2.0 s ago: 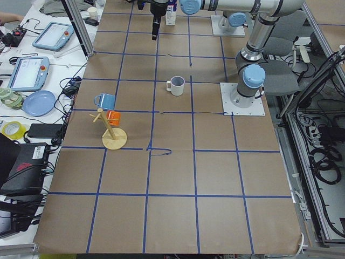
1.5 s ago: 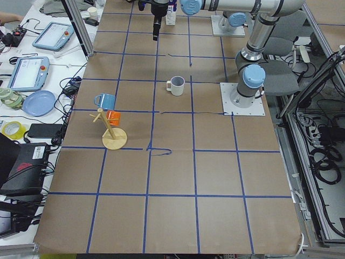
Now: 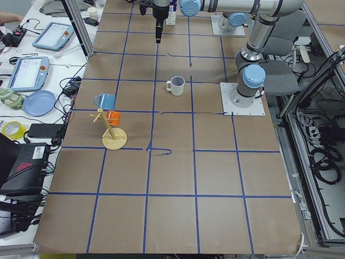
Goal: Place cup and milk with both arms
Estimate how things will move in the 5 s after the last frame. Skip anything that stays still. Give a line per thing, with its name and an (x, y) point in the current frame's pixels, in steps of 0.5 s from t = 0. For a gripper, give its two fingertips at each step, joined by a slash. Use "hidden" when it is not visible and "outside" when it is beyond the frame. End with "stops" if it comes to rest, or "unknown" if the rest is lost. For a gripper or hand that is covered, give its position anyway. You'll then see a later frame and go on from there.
white mug: (176, 86) (176, 86) (176, 86) (176, 86) (176, 86) (176, 86) (174, 78) (172, 69) (174, 59) (177, 50) (177, 51)
robot's left gripper: (159, 44)/(160, 34) (159, 44)/(160, 34) (166, 67)/(167, 56) (173, 85)/(173, 74) (177, 91)/(178, 80) (180, 94)/(180, 84) (178, 89)/(178, 88) (175, 77)/(175, 76) (177, 56)/(177, 55) (181, 53)/(181, 53) (180, 54)/(180, 53)

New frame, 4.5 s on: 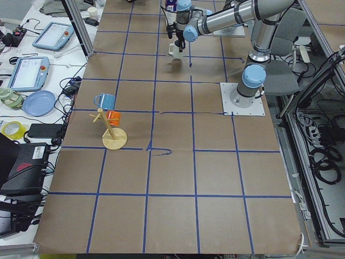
blue and white milk carton: (171, 12) (171, 12) (171, 12) (171, 12) (171, 12) (171, 12) (171, 12) (170, 12) (169, 15) (174, 25) (176, 32)
robot's left gripper: (181, 53)/(181, 53) (180, 54)/(180, 53) (177, 53)/(177, 48) (169, 56)/(171, 47) (161, 49)/(163, 38) (157, 44)/(159, 34) stops
robot's right gripper: outside outside outside outside outside (172, 6)/(172, 1) (173, 8)/(173, 4) (172, 6)/(172, 4) (171, 11)/(171, 9) (175, 24)/(176, 22) (179, 30)/(179, 27)

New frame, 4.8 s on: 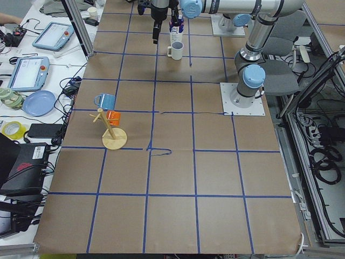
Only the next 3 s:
robot's right gripper: (178, 28)/(179, 26) (179, 31)/(179, 29) (178, 32)/(179, 28) (175, 27)/(176, 21) (169, 4)/outside outside outside

